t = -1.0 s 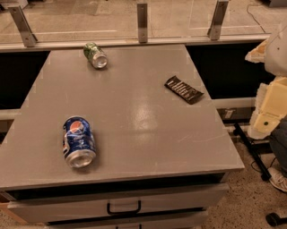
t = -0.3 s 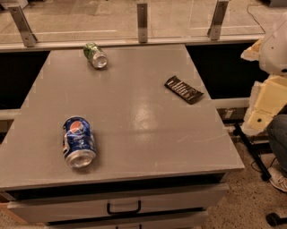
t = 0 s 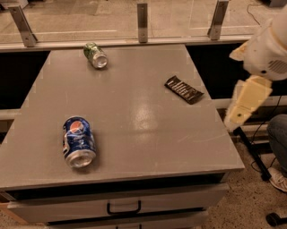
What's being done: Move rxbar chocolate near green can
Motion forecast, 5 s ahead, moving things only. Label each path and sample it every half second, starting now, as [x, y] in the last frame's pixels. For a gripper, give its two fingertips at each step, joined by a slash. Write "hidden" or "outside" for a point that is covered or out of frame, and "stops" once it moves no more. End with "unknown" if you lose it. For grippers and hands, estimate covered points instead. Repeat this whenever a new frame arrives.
dark brown RXBAR chocolate bar: [184, 90] [184, 90] [184, 90] [184, 90] [184, 90] [182, 91] [180, 92] [190, 72] [195, 55] [171, 62] [151, 68]
robot gripper with yellow fingers: [230, 126]/[231, 56] [202, 112]/[215, 58] [178, 106]/[199, 66] [173, 105]/[191, 73] [173, 102]/[184, 82] [175, 97]/[181, 86] [175, 96]/[180, 88] [185, 77]/[190, 65] [191, 60]/[196, 47] [168, 68]/[173, 55] [148, 73]/[152, 61]

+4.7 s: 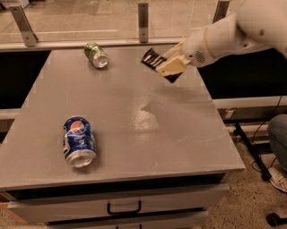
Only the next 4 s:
dark brown RXBAR chocolate bar: [162, 66] [145, 69] [134, 70] [126, 70] [123, 68] [123, 70] stops
robot gripper with yellow fingers: [159, 71]/[164, 59] [142, 74]/[147, 63] [131, 75]/[135, 64] [122, 75]/[127, 64] [119, 73]/[124, 63] [117, 71]/[124, 60] [113, 69]/[129, 50] [121, 62]/[145, 34] [155, 42]/[182, 10]

